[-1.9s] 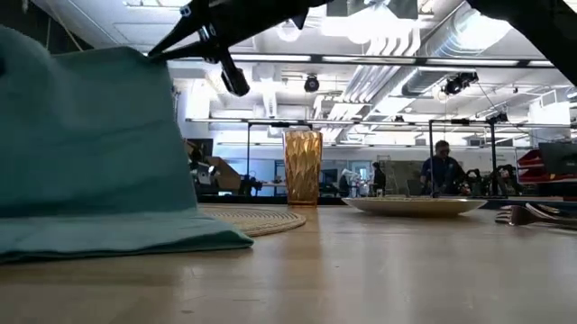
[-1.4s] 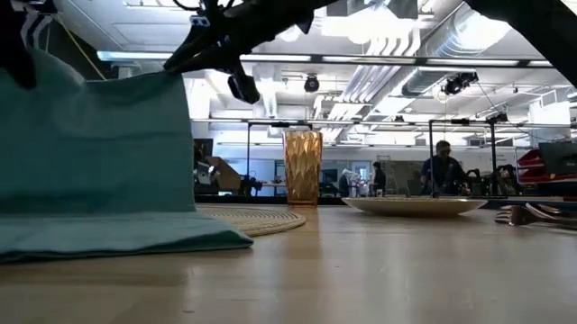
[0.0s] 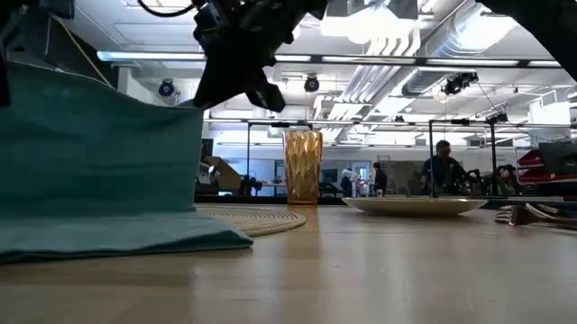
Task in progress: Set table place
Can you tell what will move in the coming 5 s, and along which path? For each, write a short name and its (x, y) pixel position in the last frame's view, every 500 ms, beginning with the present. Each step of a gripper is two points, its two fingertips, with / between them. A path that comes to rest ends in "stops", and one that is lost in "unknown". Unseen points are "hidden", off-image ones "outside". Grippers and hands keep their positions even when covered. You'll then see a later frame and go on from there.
teal cloth napkin: (101, 176) (108, 189) (104, 163) (113, 205) (117, 224) (117, 230) (117, 230) (117, 230) (117, 230) (128, 228) (162, 216)
round woven placemat: (140, 221) (140, 221) (140, 221) (140, 221) (140, 221) (140, 221) (140, 221) (140, 221) (141, 221) (147, 221) (158, 222)
left gripper: (7, 106)/(2, 104) outside outside outside outside outside outside outside outside (5, 155)/(3, 151) (22, 189)/(17, 187)
right gripper: (200, 109)/(195, 104) (230, 127)/(223, 123) (223, 99)/(215, 94) (231, 165)/(222, 160) (245, 182)/(235, 175) (275, 151)/(269, 147) (205, 125)/(197, 105) (201, 159)/(194, 145) (197, 192)/(191, 186) (200, 206)/(193, 203) (215, 167)/(208, 165)

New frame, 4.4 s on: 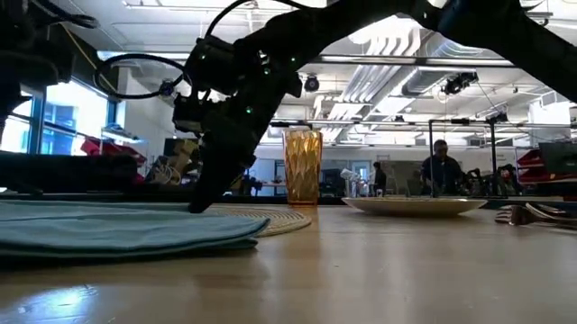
teal cloth napkin: (121, 230) (155, 218) (185, 208) (194, 198) (177, 180) (170, 187) (164, 192) (163, 194) (162, 191) (173, 184) (182, 182)
round woven placemat: (145, 221) (156, 222) (165, 222) (168, 222) (169, 222) (168, 222) (168, 222) (168, 222) (168, 222) (183, 222) (187, 221)
left gripper: (2, 148)/(0, 144) (19, 182)/(15, 179) (36, 206)/(30, 205) (56, 182)/(50, 181) (81, 137)/(76, 136) (109, 136)/(103, 135) (128, 138)/(123, 136) (117, 143)/(111, 141) (112, 137)/(107, 135) (113, 124)/(107, 122) (129, 120)/(124, 118)
right gripper: (197, 213)/(190, 211) (212, 175)/(205, 173) (228, 139)/(222, 138) (248, 123)/(242, 121) (255, 129)/(249, 126) (267, 141)/(259, 128) (256, 140)/(251, 131) (236, 180)/(223, 175) (235, 195)/(228, 189) (243, 171)/(239, 168) (271, 171)/(266, 168)

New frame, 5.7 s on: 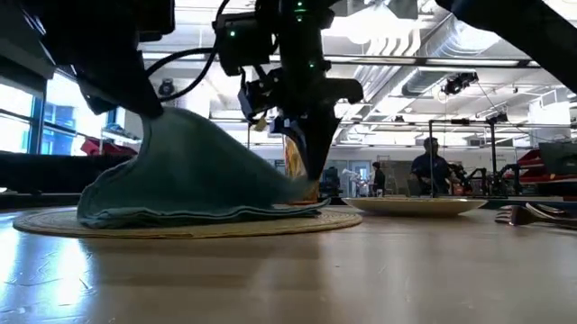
teal cloth napkin: (193, 180) (196, 193) (191, 206) (191, 206) (190, 206) (189, 206) (189, 200) (190, 185) (191, 171) (193, 163) (194, 158)
round woven placemat: (187, 221) (187, 221) (184, 221) (184, 221) (183, 221) (181, 221) (178, 221) (176, 221) stops
left gripper: (159, 117)/(153, 115) (148, 159)/(142, 157) (132, 184)/(120, 178) (118, 142)/(109, 137) (117, 142)/(106, 139) (124, 170)/(109, 169) (143, 172)/(127, 174) (178, 136)/(166, 143) (213, 101)/(205, 111) (237, 97)/(221, 106) (246, 101)/(233, 102)
right gripper: (316, 181)/(310, 179) (338, 203)/(330, 199) (335, 205)/(318, 203) (321, 166)/(300, 167) (301, 154)/(283, 154) (277, 159)/(268, 157) (262, 156)/(258, 151) (260, 137)/(256, 134) (258, 119)/(253, 116) (257, 106)/(252, 103) (258, 95)/(250, 92)

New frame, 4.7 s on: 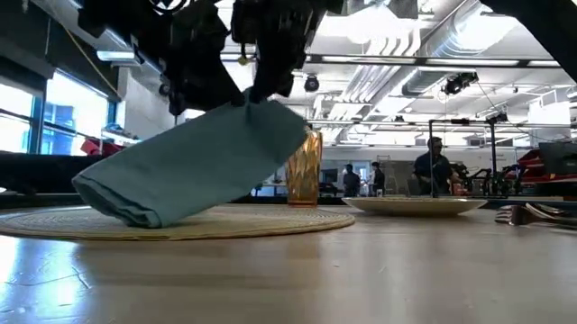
teal cloth napkin: (194, 162) (194, 155) (197, 151) (209, 142) (222, 133) (206, 83) (157, 38) (188, 136) (115, 86) (130, 77) (237, 90)
left gripper: (243, 104)/(222, 111) (247, 98)/(240, 96) (247, 98)/(240, 96) (235, 92)/(220, 90) (224, 86)/(200, 85) (160, 62)/(147, 59) outside outside outside outside outside
right gripper: (257, 103)/(252, 100) (259, 90)/(250, 87) (305, 100)/(294, 90) (278, 94)/(270, 86) (252, 87)/(246, 82) (247, 59)/(243, 54) outside (204, 81)/(200, 76) (147, 33)/(143, 29) (162, 19)/(158, 15) (235, 41)/(232, 38)

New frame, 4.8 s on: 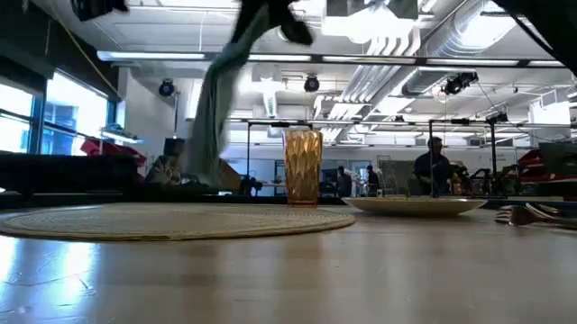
teal cloth napkin: (216, 110) (268, 61) (277, 63) (267, 88) (226, 136) (185, 184) (137, 197) (90, 209) (61, 216) (61, 216) (36, 206)
round woven placemat: (172, 221) (172, 221) (252, 244) (314, 268) stops
left gripper: outside (154, 200)/(147, 198) (191, 176)/(185, 175) (193, 117)/(186, 114) outside outside outside outside outside (23, 214)/(14, 213) (4, 204)/(0, 203)
right gripper: (235, 41)/(232, 38) outside outside outside outside (213, 193)/(206, 190) (189, 145)/(183, 140) (166, 96)/(159, 90) (227, 76)/(214, 48) (371, 49)/(366, 45) (428, 11)/(422, 8)

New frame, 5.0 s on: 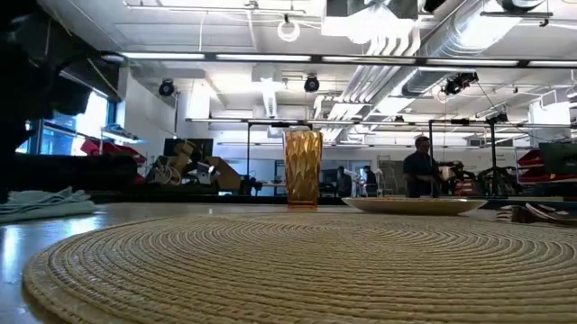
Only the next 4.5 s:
teal cloth napkin: (36, 206) (48, 207) (52, 207) stops
round woven placemat: (314, 268) (314, 268) (314, 268) (314, 268) (314, 268) (314, 268) (311, 269) (297, 271) stops
yellow patterned plate: (415, 206) (415, 206) (415, 206) (415, 206) (414, 206) (412, 206) (407, 197) (408, 149) (387, 138) (347, 221)
left gripper: (4, 204)/(0, 203) (9, 209)/(2, 209) (48, 182)/(39, 180) (90, 137)/(83, 136) (104, 136)/(97, 135) (126, 138)/(120, 138) (128, 137)/(121, 137) (126, 126)/(119, 126) (122, 105)/(117, 105) (103, 95)/(97, 95)
right gripper: (428, 11)/(422, 8) (410, 12)/(403, 9) (403, 44)/(395, 42) (453, 151)/(434, 142) (460, 203)/(438, 200) (445, 204)/(434, 199) (441, 195)/(433, 189) (435, 146)/(432, 138) (409, 127)/(406, 118) (404, 189)/(401, 180)

